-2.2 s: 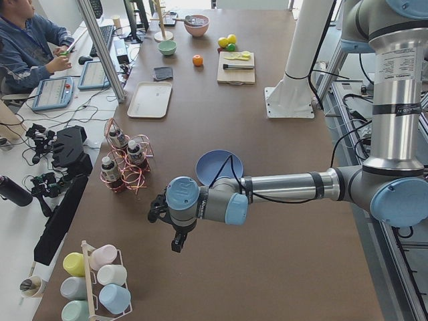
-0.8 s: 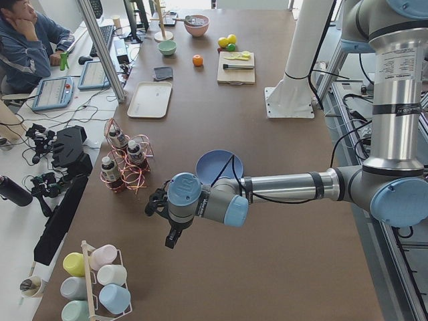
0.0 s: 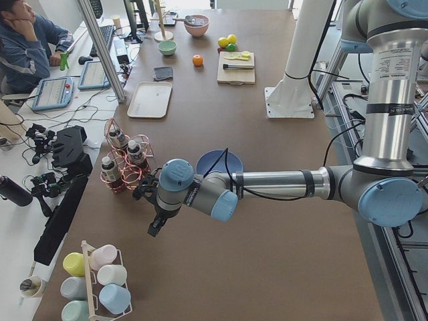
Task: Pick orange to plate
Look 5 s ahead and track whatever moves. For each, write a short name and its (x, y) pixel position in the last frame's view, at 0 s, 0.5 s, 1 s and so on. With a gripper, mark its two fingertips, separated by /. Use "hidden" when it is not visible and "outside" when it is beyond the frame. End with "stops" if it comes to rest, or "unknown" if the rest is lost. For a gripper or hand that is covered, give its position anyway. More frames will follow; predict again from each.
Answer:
blue plate: (219, 169) (219, 169) (219, 169) (219, 169) (218, 167) (215, 161) (204, 131) (193, 99) (195, 98) (196, 97) (198, 96)
robot's left gripper: (154, 227)/(168, 207) (167, 208)/(178, 189) (196, 198)/(201, 179) (208, 193)/(211, 176) (210, 191)/(212, 181) (207, 180)/(207, 179) (185, 146)/(185, 145) (188, 113)/(188, 112) (195, 108)/(195, 106) (186, 119)/(187, 108) (169, 164)/(175, 147)
robot's right gripper: (210, 9)/(209, 3) (205, 14)/(204, 9) (206, 17)/(205, 11) (206, 17)/(205, 11) (206, 17)/(205, 11) (206, 17)/(205, 11) (206, 17)/(205, 11) (206, 17)/(205, 12) (205, 17)/(204, 12) (201, 19)/(200, 13) (194, 30)/(195, 25)

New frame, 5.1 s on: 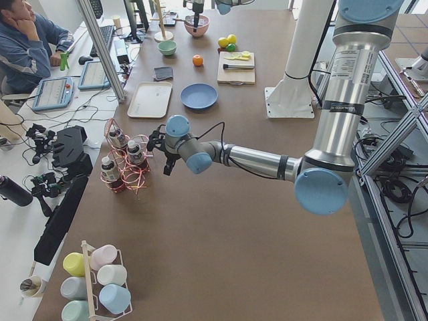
orange: (197, 60) (197, 60) (197, 60) (197, 60) (197, 60) (196, 61) (191, 65) (192, 77) (194, 87) (198, 94) (199, 96)
robot's left gripper: (168, 170)/(175, 154) (166, 221)/(178, 200) (172, 253)/(186, 230) (175, 257)/(190, 234) (176, 257)/(190, 234) (176, 259)/(191, 236) (185, 256)/(198, 232) (190, 257)/(203, 233) (191, 257)/(203, 233) (193, 259)/(205, 235) (194, 260)/(206, 236)
robot's right gripper: (194, 32)/(195, 26) (192, 46)/(193, 39) (196, 57)/(196, 50) (195, 61)/(195, 54) (197, 64)/(196, 57) (196, 65)/(196, 59) (190, 71)/(192, 65) (190, 87)/(193, 80) (195, 97)/(198, 90) (197, 100)/(200, 93) (190, 93)/(194, 85)

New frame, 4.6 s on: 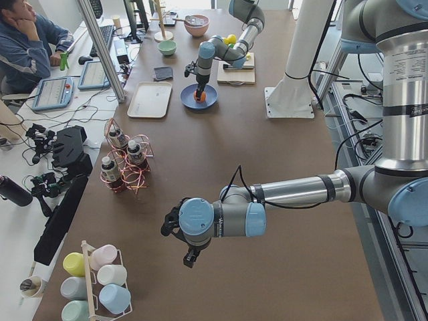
robot's left gripper: (193, 259)/(205, 235) (194, 260)/(206, 236) (195, 261)/(206, 236) (195, 261)/(206, 236) (195, 261)/(206, 236) (195, 261)/(207, 236) (196, 261)/(207, 237) (199, 266)/(210, 241) stops
robot's right gripper: (197, 100)/(200, 93) (186, 86)/(190, 78) (181, 53)/(182, 46) (194, 25)/(192, 18) (207, 13)/(205, 6) (212, 15)/(211, 9) stops

